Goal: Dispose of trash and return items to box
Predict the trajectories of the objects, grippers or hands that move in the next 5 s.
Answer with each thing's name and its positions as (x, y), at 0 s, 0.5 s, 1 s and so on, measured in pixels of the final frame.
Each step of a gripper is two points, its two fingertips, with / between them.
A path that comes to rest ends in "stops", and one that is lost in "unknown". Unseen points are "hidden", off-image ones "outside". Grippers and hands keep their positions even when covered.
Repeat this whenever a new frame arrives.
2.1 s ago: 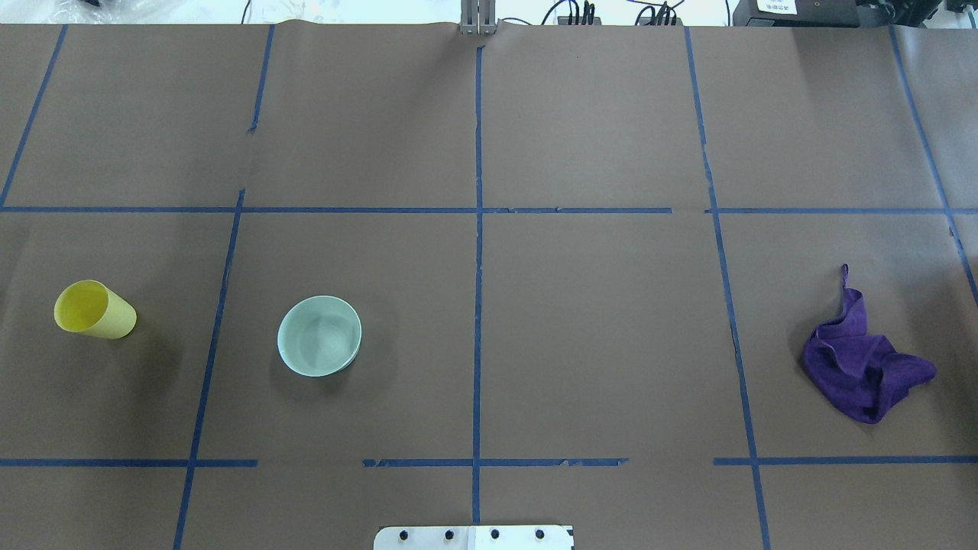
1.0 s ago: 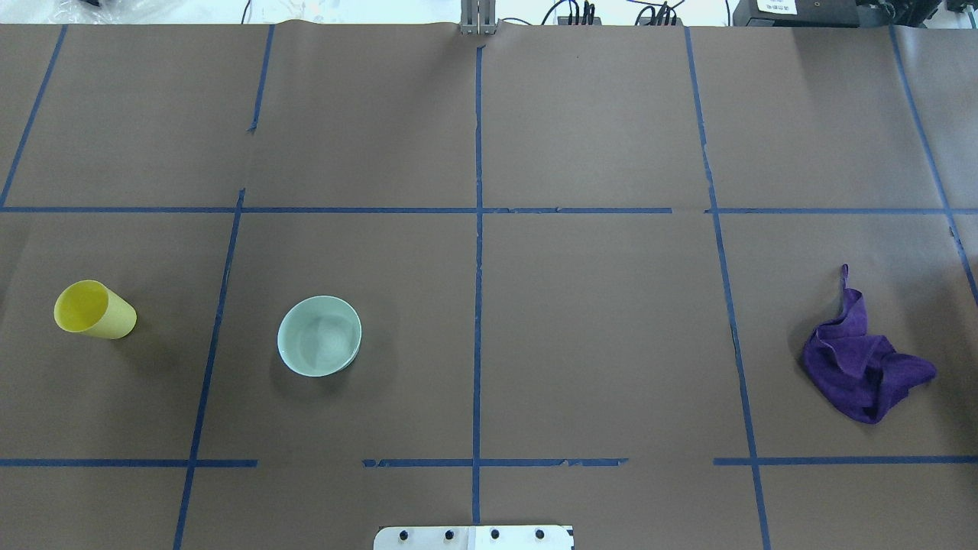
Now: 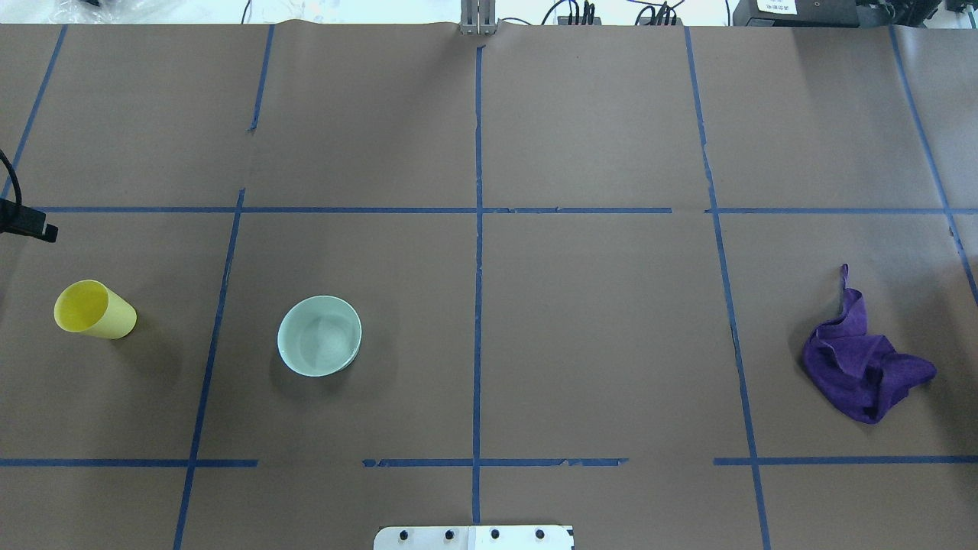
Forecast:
yellow cup: (95, 310) (95, 310) (95, 310) (97, 306) (99, 303) (91, 290) (75, 271) (50, 246) (5, 210) hidden hidden
robot's left gripper: outside/(53, 237) (25, 287)/(83, 286) (37, 302)/(92, 301) (40, 301)/(86, 300) (70, 299)/(73, 299) (71, 293)/(73, 293) (58, 277)/(59, 277) (15, 238)/(16, 238) outside outside outside
robot's right gripper: outside outside outside outside outside outside (961, 221)/outside (896, 253)/(950, 262) (844, 281)/(898, 286) (819, 307)/(872, 308) (814, 317)/(866, 318)

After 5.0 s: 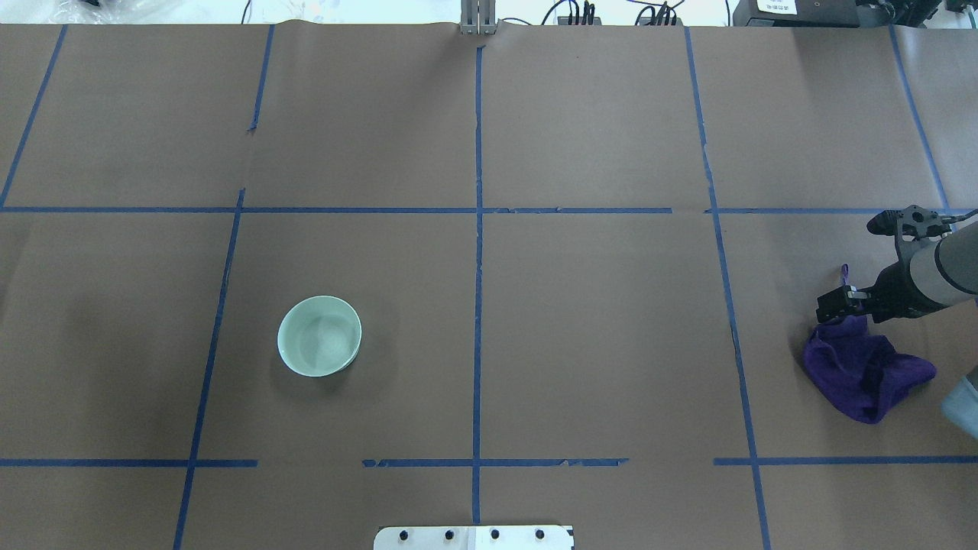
purple cloth: (862, 361) (862, 363) (852, 341) (865, 297) (906, 265) (942, 242) (952, 230) (955, 225) (957, 224) (961, 221) (969, 215)
robot's right gripper: (814, 317)/(866, 318) (824, 322)/(843, 322) (845, 297)/(848, 297) (894, 258)/(897, 259) outside outside outside outside outside outside outside

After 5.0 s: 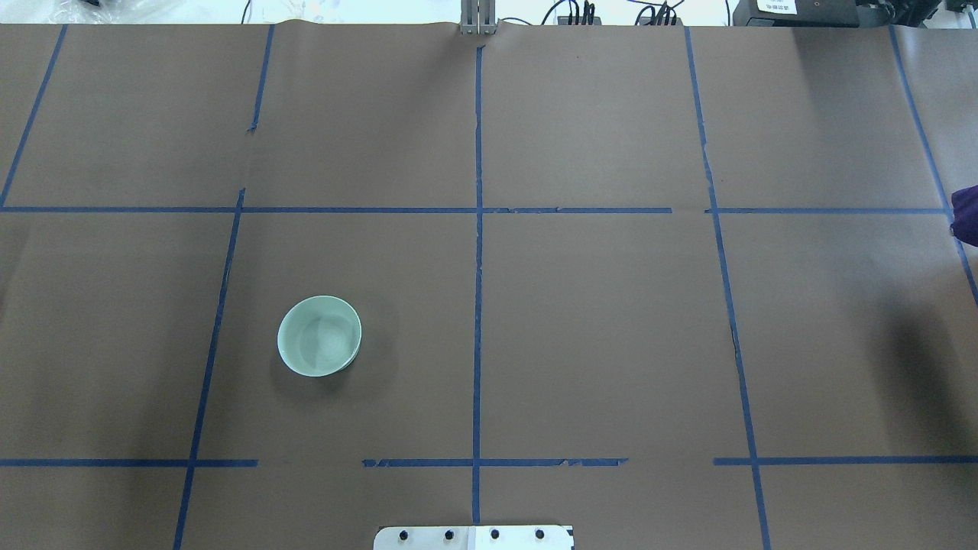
pale green bowl: (319, 336) (319, 336) (319, 336) (319, 336) (319, 336) (319, 336) (319, 336) (319, 336) (324, 336) (337, 324) (331, 287)
robot's left gripper: outside outside (67, 179)/(124, 174) (200, 229)/(253, 220) (219, 244)/(271, 234) (246, 273)/(298, 265) (268, 311)/(320, 305) (272, 331)/(322, 326) (288, 338)/(317, 336) (301, 339)/(303, 338) (293, 298)/(295, 298)

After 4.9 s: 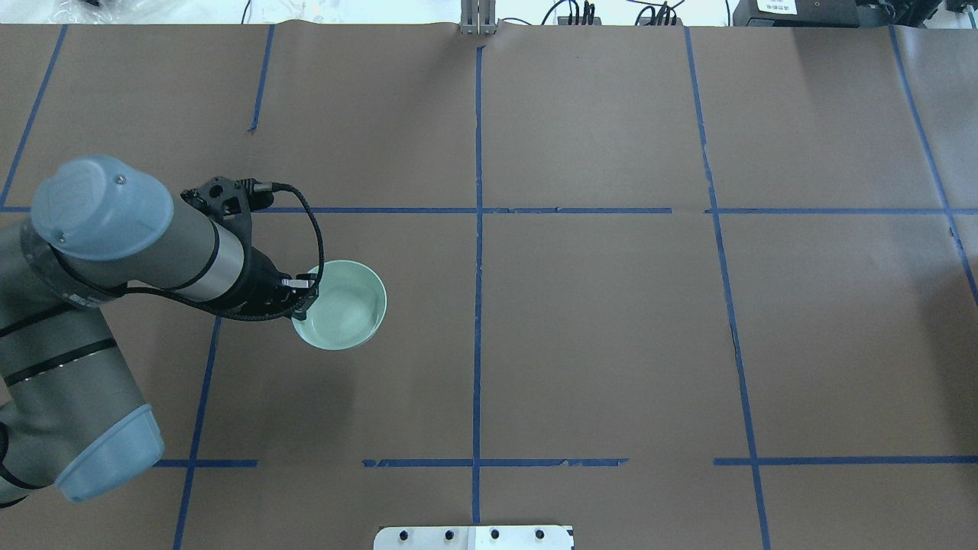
pale green bowl: (339, 304) (302, 244) (231, 197) (93, 148) hidden hidden hidden hidden hidden hidden hidden
robot's left gripper: (299, 314)/(301, 314) (264, 253)/(266, 253) (192, 199)/(194, 199) (50, 150)/(52, 150) outside outside outside outside outside outside outside

